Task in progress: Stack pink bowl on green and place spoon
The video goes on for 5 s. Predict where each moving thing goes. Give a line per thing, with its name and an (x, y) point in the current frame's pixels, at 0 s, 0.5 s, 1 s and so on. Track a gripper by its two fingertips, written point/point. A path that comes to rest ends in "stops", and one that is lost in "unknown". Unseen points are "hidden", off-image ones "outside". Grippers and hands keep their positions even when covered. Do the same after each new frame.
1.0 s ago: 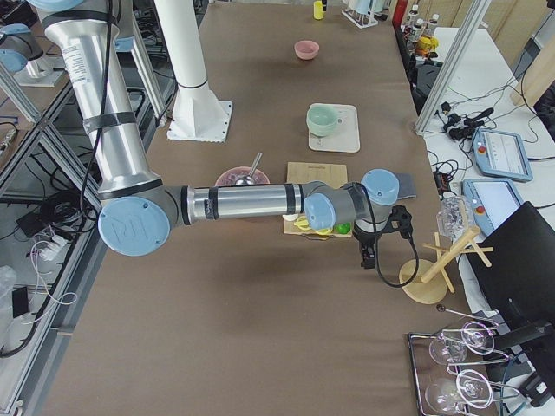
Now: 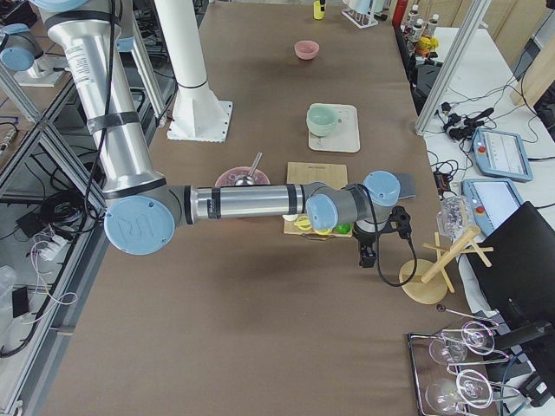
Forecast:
small pink bowl: (306, 49) (306, 49) (306, 49) (306, 49) (306, 50) (306, 52) (310, 64) (314, 76) (318, 88) (320, 99) (322, 109)
left gripper: (323, 11)/(323, 10) (320, 15)/(320, 13) (317, 19)/(317, 17) (313, 33)/(313, 30) (309, 44)/(309, 42) (308, 46)/(308, 44) (311, 58)/(311, 55) (314, 70)/(314, 67) (317, 81)/(317, 79) (319, 91)/(319, 89) (321, 100)/(321, 98)
right gripper: (368, 268)/(367, 263) (364, 262)/(363, 258) (360, 257)/(359, 253) (354, 249)/(353, 245) (347, 242)/(346, 237) (343, 234)/(342, 229) (338, 222)/(337, 217) (332, 211)/(332, 205) (326, 199)/(327, 193) stops

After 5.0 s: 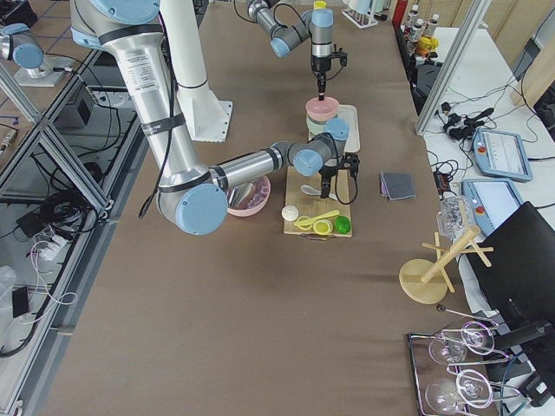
white spoon: (317, 192) (317, 192) (327, 171) (335, 148) (332, 122) hidden hidden hidden (323, 120) stops
left gripper: (321, 101)/(321, 98) (325, 100)/(325, 96) (328, 80)/(328, 77) (329, 62)/(329, 59) (328, 53)/(328, 50) (326, 50)/(326, 46) (325, 50)/(325, 47) outside outside outside outside
right gripper: (324, 198)/(325, 192) (324, 197)/(325, 193) (332, 175)/(333, 172) (338, 151)/(339, 147) (336, 124)/(337, 121) (340, 129)/(341, 125) (351, 166)/(351, 161) (365, 213)/(364, 208) (379, 260)/(377, 255) (383, 273)/(381, 267) (383, 272)/(381, 267)

